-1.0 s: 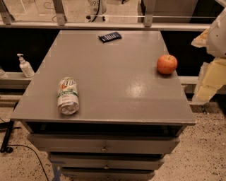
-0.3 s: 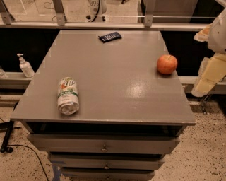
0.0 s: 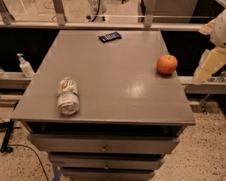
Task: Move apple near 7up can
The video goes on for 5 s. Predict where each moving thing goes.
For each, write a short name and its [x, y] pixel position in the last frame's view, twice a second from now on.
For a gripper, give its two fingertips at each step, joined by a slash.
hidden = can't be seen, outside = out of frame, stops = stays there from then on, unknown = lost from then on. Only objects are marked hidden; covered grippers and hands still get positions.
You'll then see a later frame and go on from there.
red apple: [167, 64] [167, 64] [167, 64] [167, 64] [161, 64] [151, 64] [141, 63] [136, 65] [130, 66] [116, 66] [102, 66]
robot gripper: [195, 82]/[200, 31] [187, 72]/[201, 31] [177, 72]/[195, 42] [165, 74]/[181, 52] [155, 73]/[168, 54] [144, 70]/[157, 54] [134, 68]/[145, 53] [129, 70]/[140, 54] [123, 71]/[134, 55] [110, 72]/[118, 56] [96, 73]/[102, 56]

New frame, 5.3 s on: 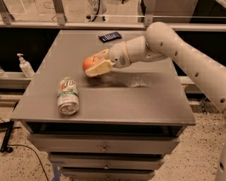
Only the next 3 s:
red apple: [93, 66] [88, 68] [84, 70] [85, 73] [87, 74] [88, 76] [88, 77]
robot gripper: [87, 73]/[91, 57] [83, 75]/[87, 58] [80, 77]/[84, 60] [81, 80]/[84, 63] [83, 82]/[84, 64] [89, 86]/[87, 63] [99, 88]/[96, 58]

